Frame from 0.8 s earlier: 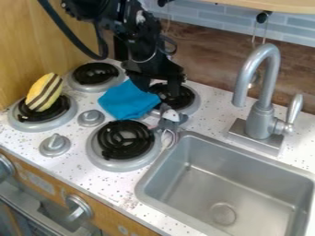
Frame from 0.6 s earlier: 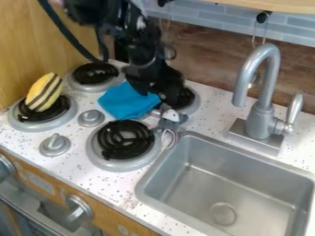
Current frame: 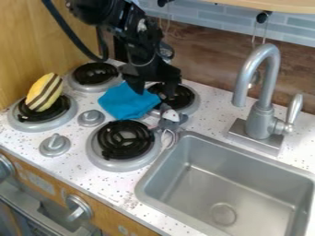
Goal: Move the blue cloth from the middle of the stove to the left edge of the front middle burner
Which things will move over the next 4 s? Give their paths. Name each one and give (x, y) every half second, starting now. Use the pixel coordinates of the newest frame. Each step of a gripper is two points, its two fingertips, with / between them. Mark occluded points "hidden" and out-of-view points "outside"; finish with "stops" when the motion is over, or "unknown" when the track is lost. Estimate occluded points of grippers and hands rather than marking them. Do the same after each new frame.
blue cloth: (129, 100) (129, 100) (129, 100) (129, 100) (127, 102) (116, 107) (100, 113) (91, 117) (89, 118)
black robot gripper: (139, 94)/(169, 97) (130, 85)/(161, 84) (114, 92)/(143, 88) (109, 101)/(136, 95) (107, 110)/(134, 103) (94, 118)/(122, 111) (75, 124)/(104, 116) (52, 133)/(83, 125) (39, 134)/(71, 129)

